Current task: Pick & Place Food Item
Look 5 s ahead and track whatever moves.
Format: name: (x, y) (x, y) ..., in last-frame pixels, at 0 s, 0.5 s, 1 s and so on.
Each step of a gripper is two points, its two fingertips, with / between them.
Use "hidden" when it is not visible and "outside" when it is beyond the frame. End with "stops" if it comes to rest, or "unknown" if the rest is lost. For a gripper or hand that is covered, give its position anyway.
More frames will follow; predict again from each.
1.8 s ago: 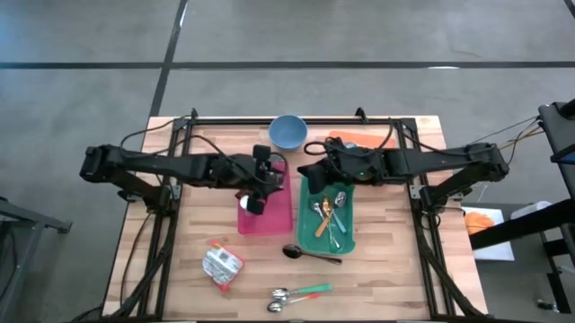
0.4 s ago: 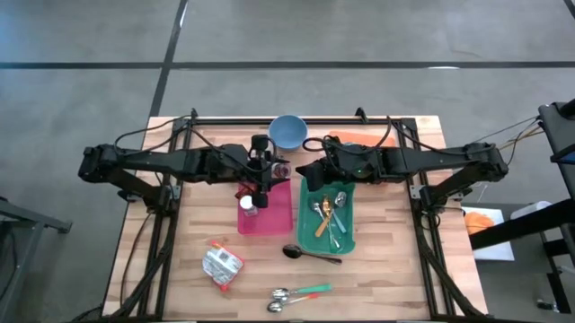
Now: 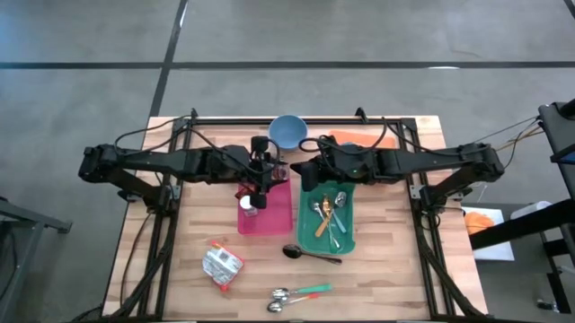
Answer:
small clear glass shaker: (279, 173) (279, 173) (279, 173) (278, 173) (277, 173) (276, 172) (276, 169) (276, 163) (271, 162) stops
robot's left gripper: (287, 165)/(287, 178) (287, 165)/(287, 178) (285, 166)/(284, 179) (284, 166)/(284, 179) (285, 166)/(284, 178) (285, 166)/(284, 178) (284, 160)/(283, 181) (265, 148)/(269, 168) (264, 155)/(265, 182) (272, 149)/(276, 177) (274, 153)/(277, 172)
robot's right gripper: (290, 166)/(291, 166) (286, 176)/(286, 176) (281, 179)/(289, 175) (274, 171)/(285, 170) (271, 171)/(283, 171) (271, 171)/(277, 171) (271, 170)/(277, 170) (278, 168)/(282, 163) (278, 166)/(279, 164) stops

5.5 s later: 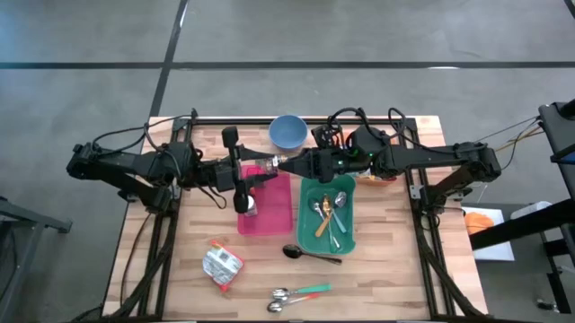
small clear glass shaker: (271, 163) (268, 170) (259, 178) (252, 214) (253, 221) (255, 223) (250, 225) stops
robot's left gripper: (275, 159)/(277, 173) (274, 164)/(275, 178) (258, 170)/(260, 182) (254, 207)/(250, 218) (255, 214)/(248, 222) (259, 221)/(251, 227) (250, 223)/(242, 229) (251, 223)/(243, 229) (260, 218)/(244, 232) (264, 203)/(255, 215) (245, 140)/(249, 151)
robot's right gripper: (278, 164)/(276, 163) (278, 165)/(275, 161) (278, 163)/(278, 159) (287, 161)/(287, 156) (290, 166)/(291, 159) stops

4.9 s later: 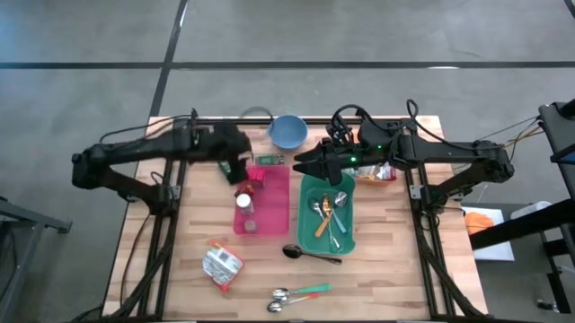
green-lidded spice jar: (270, 161) (270, 161) (270, 162) (270, 162) (270, 162) (271, 163) (272, 163) (270, 158) (268, 152) (266, 141) (264, 115)
robot's left gripper: (246, 146)/(250, 158) (245, 145)/(249, 154) (241, 163)/(242, 171) (258, 154)/(259, 163) (261, 150)/(262, 164) (261, 155)/(261, 172) (263, 163)/(262, 176) (262, 166)/(263, 174) (259, 161)/(260, 170) (254, 144)/(256, 153) (259, 117)/(259, 125)
robot's right gripper: (293, 168)/(294, 159) (293, 168)/(294, 159) (293, 172)/(294, 163) (293, 172)/(294, 163) (294, 176)/(294, 167) (294, 176)/(294, 167) (294, 182)/(294, 172) (294, 183)/(294, 173) (294, 183)/(294, 173) (300, 165)/(301, 154) (301, 152)/(303, 139)

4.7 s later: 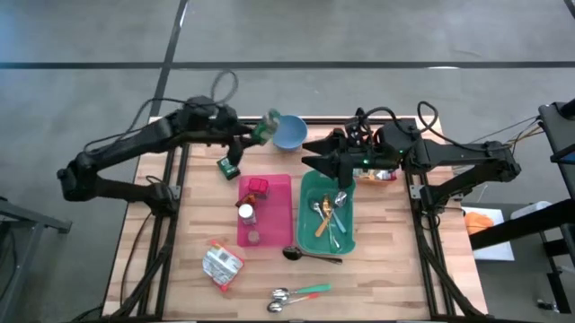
green-lidded spice jar: (266, 127) (263, 107) (281, 118) (287, 125) (290, 128) (288, 134) (286, 152) (284, 171) (283, 186) (281, 189) (280, 191)
robot's left gripper: (255, 133)/(259, 142) (262, 117)/(259, 126) (278, 130)/(274, 138) (283, 137)/(280, 146) (286, 140)/(282, 149) (286, 139)/(281, 152) (276, 147)/(270, 162) (277, 153)/(274, 171) (280, 171)/(275, 187) (282, 178)/(274, 193) (280, 181)/(273, 195)
robot's right gripper: (301, 160)/(302, 147) (302, 148)/(303, 133) (295, 138)/(299, 121) (283, 135)/(291, 119) (280, 136)/(287, 125) (279, 143)/(283, 133) (288, 173)/(291, 163) (289, 189)/(290, 179) (282, 196)/(284, 186) (279, 199)/(280, 190) (276, 203)/(278, 194)

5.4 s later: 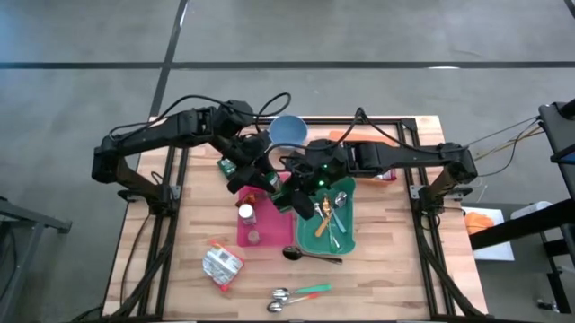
green-lidded spice jar: (279, 193) (279, 195) (272, 197) (266, 191) (267, 196) (265, 202) stops
robot's left gripper: (277, 183)/(273, 192) (276, 185)/(272, 193) (272, 184)/(270, 193) (266, 182)/(264, 194) (272, 189)/(270, 201) (268, 196)/(266, 207) (267, 198)/(266, 209) (268, 197)/(266, 210) (269, 193)/(267, 212) (263, 176)/(263, 197) (230, 164)/(239, 181)
robot's right gripper: (275, 203)/(277, 193) (275, 203)/(276, 193) (273, 204)/(277, 186) (278, 189)/(286, 173) (288, 178)/(297, 162) (293, 181)/(303, 165) stops

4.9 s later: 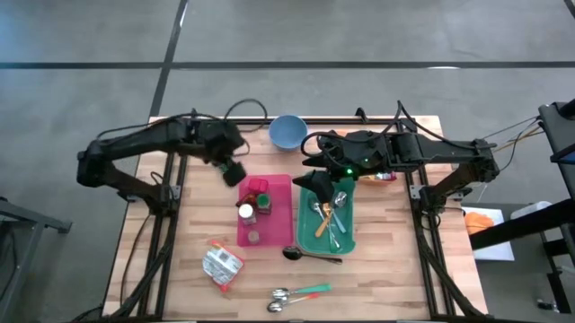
red and silver snack packet: (222, 266) (222, 266) (222, 266) (222, 266) (222, 266) (223, 267) (222, 267) (221, 270) (218, 262) (230, 241) (242, 221)
robot's left gripper: (234, 154)/(245, 170) (207, 202)/(216, 217) (198, 236)/(209, 249) (206, 239)/(220, 247) (210, 243)/(223, 249) (214, 250)/(223, 255) (217, 252)/(221, 254) (223, 258)/(223, 258) (221, 255)/(221, 255) (231, 231)/(231, 231) (246, 208)/(246, 208)
robot's right gripper: (293, 181)/(303, 165) (293, 181)/(303, 165) (294, 183)/(303, 167) (294, 191)/(303, 175) (295, 197)/(304, 181) (296, 199)/(304, 182) (296, 199)/(304, 183) (296, 199)/(304, 183) (296, 199)/(305, 183) (288, 211)/(297, 194) (271, 213)/(280, 198)

